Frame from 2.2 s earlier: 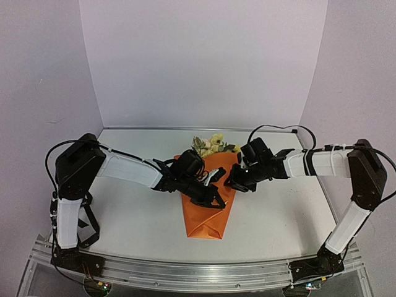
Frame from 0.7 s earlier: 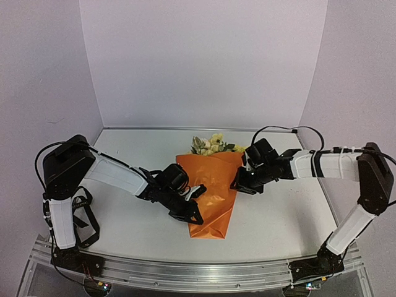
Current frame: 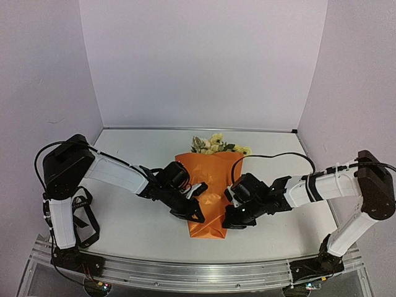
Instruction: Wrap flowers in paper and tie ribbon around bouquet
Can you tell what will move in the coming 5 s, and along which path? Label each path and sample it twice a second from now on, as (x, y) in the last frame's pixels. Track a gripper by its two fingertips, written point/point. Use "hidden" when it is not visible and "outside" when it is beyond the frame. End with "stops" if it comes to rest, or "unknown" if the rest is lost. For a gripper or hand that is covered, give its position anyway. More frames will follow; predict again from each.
left gripper: (204, 220)/(202, 222) (205, 224)/(204, 226) (205, 222)/(203, 224) (205, 220)/(203, 222) (203, 217)/(201, 220) (200, 213)/(198, 215) (198, 209)/(195, 212) (199, 208)/(196, 211) (200, 208)/(197, 211) (197, 203)/(193, 207) (193, 192)/(189, 195)
right gripper: (222, 226)/(226, 228) (222, 230)/(225, 232) (223, 225)/(226, 228) (224, 221)/(228, 223) (225, 218)/(228, 220) (225, 217)/(229, 219) (227, 214)/(231, 217) (227, 209)/(232, 213) (224, 211)/(228, 214) stops

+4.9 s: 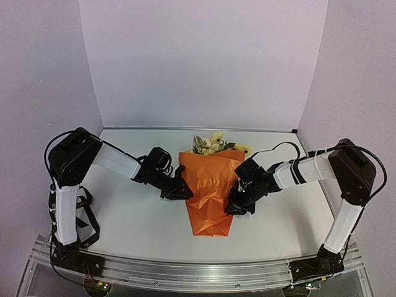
orange-wrapped flower bouquet: (212, 182) (212, 182) (212, 182) (212, 183) (212, 183) (211, 182) (210, 179) (209, 172) (209, 168) stops
black printed ribbon: (79, 218) (79, 218) (79, 218) (79, 218) (79, 218) (79, 218) (79, 218) (79, 218) (79, 218) (80, 218) (87, 214)
left gripper: (194, 196)/(190, 199) (191, 177)/(187, 181) (180, 157)/(176, 161) (166, 140)/(158, 148) (145, 153)/(136, 162) (129, 171)/(117, 182) (112, 186)/(96, 202) (104, 189)/(87, 209) (95, 194)/(77, 212) (89, 200)/(80, 206) (102, 189)/(97, 191)
right gripper: (224, 211)/(228, 214) (224, 211)/(228, 214) (225, 211)/(228, 214) (224, 198)/(232, 202) (227, 197)/(241, 202) (226, 201)/(240, 206) (225, 196)/(234, 200) (228, 189)/(232, 192) (223, 182)/(232, 187) (226, 176)/(238, 183) (238, 170)/(247, 175)

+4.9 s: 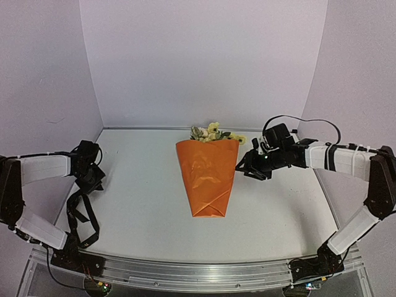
black printed ribbon: (81, 215) (124, 202) (181, 216) (182, 216) (183, 217) (183, 217) (184, 217) (185, 217) (188, 216) (190, 214) (192, 215)
left gripper: (92, 191)/(86, 193) (171, 171)/(167, 176) (223, 198)/(205, 206) (194, 202)/(172, 211) (164, 205)/(139, 215) (153, 207)/(133, 215) (152, 207)/(140, 213) (146, 205)/(143, 208) (87, 171)/(84, 171) (65, 176)/(63, 177) (65, 171)/(53, 182)
right gripper: (235, 169)/(244, 174) (254, 175)/(270, 182) (258, 190)/(281, 197) (233, 197)/(249, 201) (208, 204)/(218, 204) (200, 207)/(207, 206) (200, 208)/(206, 207) (206, 207)/(211, 207) (279, 187)/(284, 188) (320, 188)/(324, 188) (325, 190)/(334, 192)

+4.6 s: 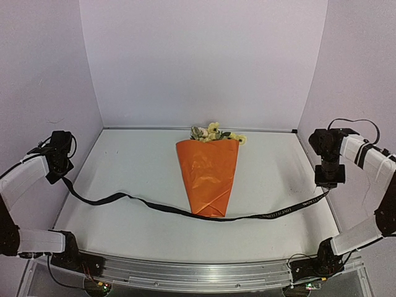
left gripper: (62, 177)/(60, 178) (65, 170)/(52, 182) (67, 163)/(45, 186) (113, 156)/(90, 169) (141, 160)/(120, 169) (158, 171)/(140, 179) (174, 182)/(160, 188) (186, 185)/(174, 191) (193, 184)/(182, 189) (196, 185)/(185, 189) (192, 185)/(180, 188)
right gripper: (325, 188)/(330, 188) (325, 190)/(335, 192) (324, 192)/(340, 196) (285, 190)/(304, 195) (261, 189)/(280, 195) (245, 189)/(264, 195) (230, 190)/(248, 196) (221, 189)/(239, 195) (220, 189)/(232, 194) (223, 190)/(227, 193) (224, 188)/(227, 190)

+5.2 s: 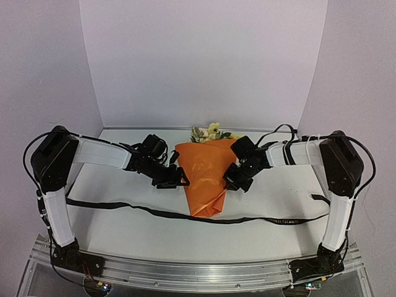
orange-wrapped flower bouquet: (207, 170) (206, 169) (204, 168) (203, 169) (202, 173) (204, 178) stops
left gripper: (189, 184)/(176, 187) (178, 194)/(168, 196) (169, 202)/(163, 205) (174, 210)/(170, 213) (177, 211)/(174, 214) (177, 203)/(171, 207) (166, 195)/(154, 200) (143, 184)/(128, 194) (130, 183)/(108, 198) (118, 190)/(98, 210) (108, 196)/(94, 210)
right gripper: (224, 187)/(226, 189) (223, 186)/(226, 187) (222, 180)/(225, 182) (219, 183)/(222, 185) (217, 190)/(219, 192) (216, 196)/(222, 202) (232, 200)/(248, 213) (269, 212)/(296, 232) (289, 215)/(310, 239) (292, 216)/(309, 237) (293, 217)/(308, 236)

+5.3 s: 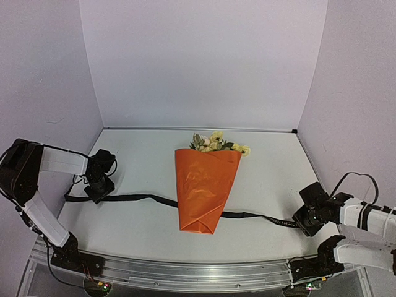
black printed ribbon: (198, 210) (199, 208) (200, 206) (202, 204) (202, 194) (210, 185) (232, 190) (235, 191) (236, 185) stops
left gripper: (101, 199)/(97, 203) (104, 192)/(100, 196) (107, 186)/(103, 189) (110, 179)/(106, 182) (116, 160)/(112, 163) (149, 143)/(145, 146) (220, 179)/(216, 183) (234, 194)/(231, 198) (247, 176)/(244, 178) (252, 168)/(250, 170) (252, 166)/(250, 169)
right gripper: (293, 218)/(308, 236) (295, 208)/(306, 221) (296, 198)/(304, 206) (297, 188)/(301, 191) (291, 179)/(295, 182) (284, 172)/(289, 174) (281, 172)/(285, 174) (275, 166)/(279, 168) (270, 161)/(274, 163) (267, 160)/(271, 162) (264, 160)/(268, 161)

